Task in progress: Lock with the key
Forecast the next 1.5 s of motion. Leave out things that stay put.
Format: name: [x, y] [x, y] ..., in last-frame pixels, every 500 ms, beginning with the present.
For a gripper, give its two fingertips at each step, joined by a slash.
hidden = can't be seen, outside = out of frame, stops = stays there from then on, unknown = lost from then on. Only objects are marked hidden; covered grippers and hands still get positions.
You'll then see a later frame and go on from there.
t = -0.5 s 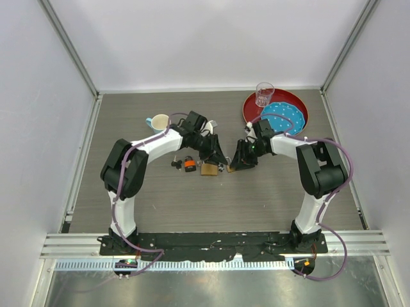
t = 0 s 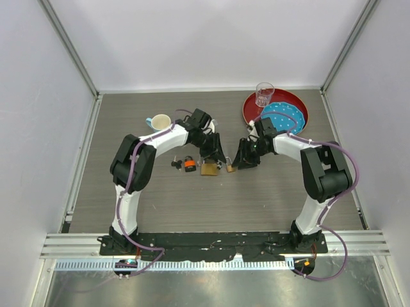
robot's left gripper: [221, 163]/[225, 161] [219, 160]/[228, 157] [210, 141]/[224, 132] [168, 121]/[189, 116]
robot's right gripper: [233, 166]/[238, 168] [234, 162]/[240, 164] [231, 153]/[243, 157] [240, 123]/[256, 126]

